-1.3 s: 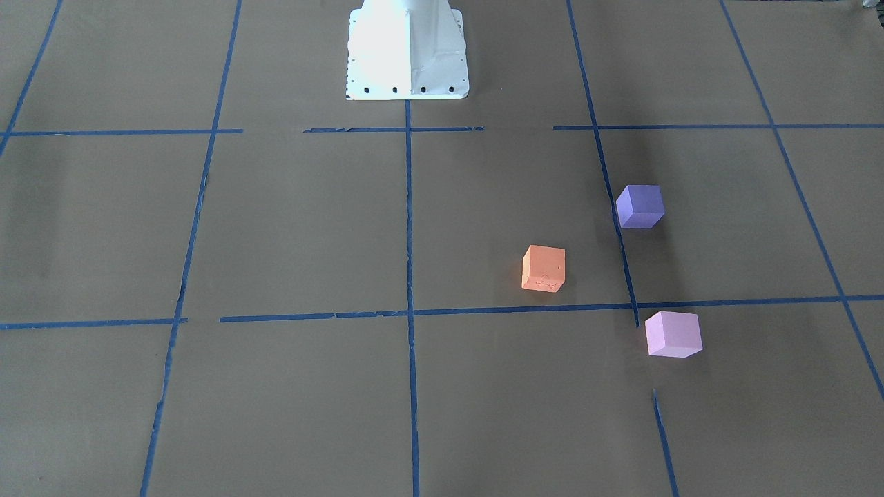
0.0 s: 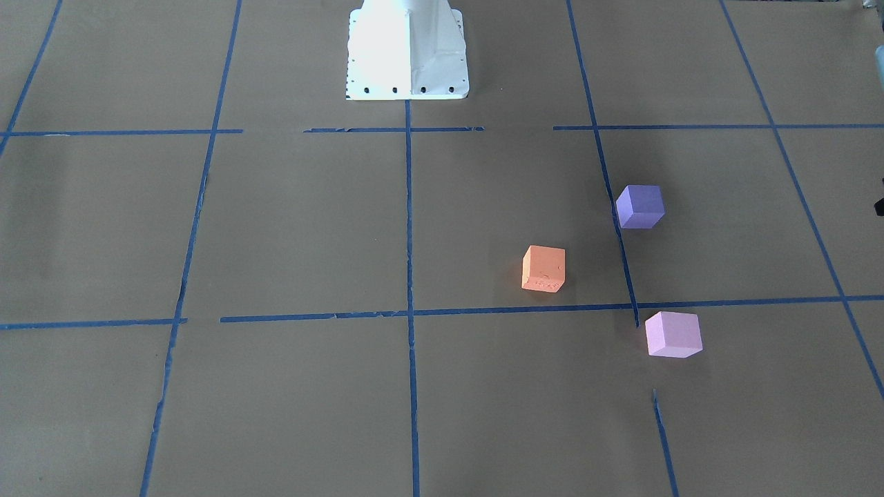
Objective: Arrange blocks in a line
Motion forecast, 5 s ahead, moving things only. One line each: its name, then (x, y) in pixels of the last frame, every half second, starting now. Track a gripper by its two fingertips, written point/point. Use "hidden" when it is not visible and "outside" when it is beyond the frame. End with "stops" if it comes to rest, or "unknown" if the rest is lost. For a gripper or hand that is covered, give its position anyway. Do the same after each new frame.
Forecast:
orange block: (544, 268) (544, 268) (544, 268) (545, 269) (547, 270) (548, 272) (584, 270) (624, 267) (656, 265) stops
robot's left gripper: outside/(870, 215) (757, 264)/(701, 248) (617, 258)/(565, 245) (578, 269)/(530, 260) (568, 267)/(521, 261) (560, 276)/(530, 273) (616, 268)/(588, 265) (668, 266)/(639, 264) (676, 266)/(637, 266) (718, 269)/(669, 268) outside/(849, 248)

